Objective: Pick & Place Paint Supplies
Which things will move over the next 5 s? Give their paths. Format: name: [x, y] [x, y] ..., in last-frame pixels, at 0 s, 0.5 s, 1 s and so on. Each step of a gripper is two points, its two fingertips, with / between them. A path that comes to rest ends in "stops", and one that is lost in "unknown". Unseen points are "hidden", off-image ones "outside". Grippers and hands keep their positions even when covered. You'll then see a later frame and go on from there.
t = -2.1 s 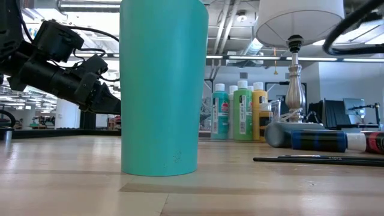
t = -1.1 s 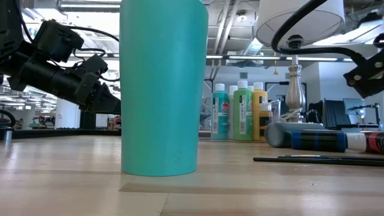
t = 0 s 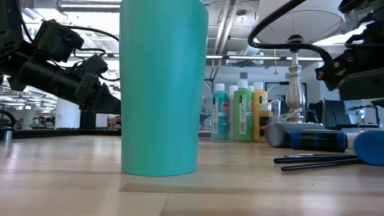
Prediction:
bright blue paint bottle: [379, 148] [346, 144] [323, 142] stops
white-tipped paintbrush: [327, 157] [302, 154] [254, 148] [241, 147] [230, 145] [226, 144] [221, 143] stops
black paintbrush: [327, 164] [289, 159] [258, 154] stops
black paintbrush: [323, 159] [296, 156] [258, 151] stops
robot's left gripper: [130, 109]/[131, 107] [131, 108]/[132, 106] [137, 104]/[138, 103] [135, 107]/[137, 105] [137, 105]/[138, 104] stops
robot's right gripper: outside [359, 161]/[359, 161] [305, 105]/[305, 105] [248, 18]/[248, 18] outside outside outside outside [328, 10]/[328, 10] outside outside

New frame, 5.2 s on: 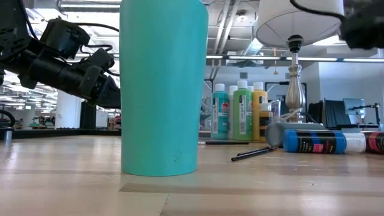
red paint bottle: [377, 142] [377, 142] [377, 142] [375, 140] [373, 137] [361, 126] [311, 82] [261, 39] [219, 3] [211, 2] [203, 1]
robot's left gripper: [139, 103]/[139, 101] [139, 102]/[139, 100] [139, 102]/[139, 100] [139, 102]/[139, 100] [139, 102]/[139, 100] [139, 102]/[139, 100] [145, 95]/[143, 90] [164, 50]/[155, 38] outside outside outside
robot's right gripper: outside outside [382, 135]/outside [371, 135]/outside outside outside [330, 78]/[341, 82] [248, 24]/[255, 36] outside/[219, 9] outside outside/[199, 3]

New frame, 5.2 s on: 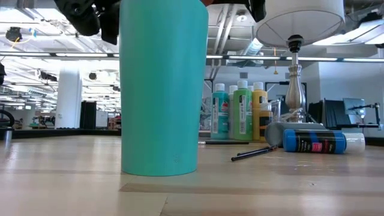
red paint bottle: [200, 1] [199, 1] [199, 1] [199, 1] [199, 1] [199, 2] [200, 7] [236, 44] [256, 64] [253, 79] [255, 95]
robot's left gripper: outside outside outside outside outside outside outside [223, 35]/[223, 33] [254, 51]/[256, 49] [256, 78]/[258, 77] [255, 83]/[258, 83]
robot's right gripper: outside/[198, 1] outside/[197, 3] outside/[197, 4] outside/[197, 4] outside/[196, 5] outside/[197, 6] outside outside outside/[311, 13] outside outside

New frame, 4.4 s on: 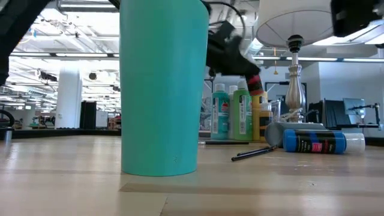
red paint bottle: [253, 76] [255, 92] [256, 104] [257, 106] [257, 106] [257, 107] [256, 123] stops
robot's left gripper: [252, 69]/[254, 69] [255, 83]/[258, 83] [257, 96]/[260, 96] [257, 99]/[260, 99] [256, 99]/[260, 100] [256, 100]/[260, 100] [255, 100]/[261, 100] [255, 100]/[262, 100] [260, 91]/[267, 91] [260, 83]/[267, 83] [268, 82]/[275, 81]

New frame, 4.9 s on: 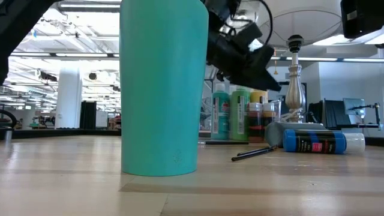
bright blue paint bottle: [324, 142] [324, 142] [324, 142] [324, 142] [324, 142] [324, 142] [324, 142] [324, 143] [309, 142] [299, 142] [299, 142]
black paintbrush: [257, 151] [257, 151] [257, 151] [257, 151] [257, 151] [257, 151] [257, 151] [257, 151] [253, 151] [249, 151] [249, 151]
robot's left gripper: [267, 84]/[274, 84] [271, 76]/[276, 76] [276, 62]/[278, 60] [301, 87]/[304, 86] [326, 111]/[330, 112] [319, 110]/[324, 111] [316, 124]/[321, 126] [297, 140]/[299, 142] [283, 140]/[284, 142] [277, 130]/[278, 132] [296, 114]/[298, 115]
robot's right gripper: outside outside/[368, 0] outside/[361, 86] outside/[364, 124] outside/[368, 129] outside/[364, 128] stops

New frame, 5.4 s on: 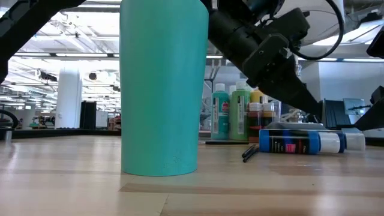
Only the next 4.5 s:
bright blue paint bottle: [299, 142] [299, 142] [296, 142] [293, 142] [293, 142] [293, 142] [294, 142] [295, 81] [249, 35] [243, 27]
robot's left gripper: [311, 103]/[314, 102] [322, 96]/[326, 94] [326, 114]/[331, 113] [320, 126]/[325, 127] [304, 140]/[306, 143] [304, 140]/[306, 143] [306, 140]/[307, 142] [309, 90]/[311, 89] [257, 15]/[259, 13] [252, 28]/[253, 25]
robot's right gripper: outside/[360, 126] [377, 107]/[355, 126] [374, 106]/[353, 126] [372, 106]/[351, 126] [371, 106]/[351, 126] [371, 105]/[351, 125] [371, 105]/[351, 125] [371, 105]/[351, 125] [366, 104]/[348, 124] [340, 99]/[331, 117]

